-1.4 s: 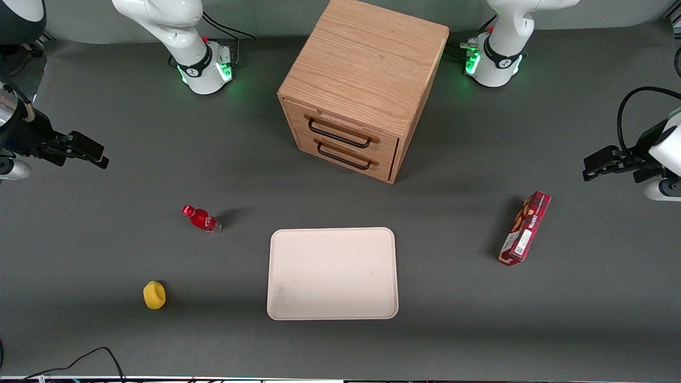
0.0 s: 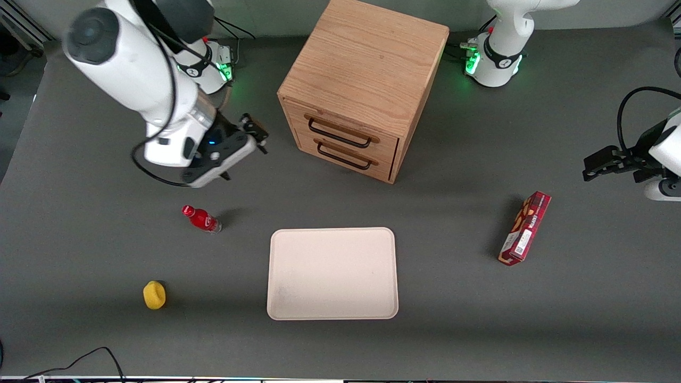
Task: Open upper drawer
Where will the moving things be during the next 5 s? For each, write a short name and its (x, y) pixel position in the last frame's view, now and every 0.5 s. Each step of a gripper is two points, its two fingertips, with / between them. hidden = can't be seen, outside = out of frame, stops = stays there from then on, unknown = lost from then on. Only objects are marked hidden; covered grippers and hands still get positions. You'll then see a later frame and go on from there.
upper wooden drawer: (356, 87) (356, 87) (356, 87) (356, 87) (356, 89) (351, 100) (344, 114) (336, 133) (329, 149) (324, 159) (323, 162)
gripper: (229, 176)/(263, 152) (292, 177)/(311, 145) (321, 161)/(336, 129) (325, 164)/(338, 133) (328, 170)/(340, 140) (323, 185)/(336, 155) (316, 200)/(328, 169) (302, 221)/(316, 190) (287, 237)/(302, 206) (281, 246)/(297, 214) (280, 247)/(298, 216)

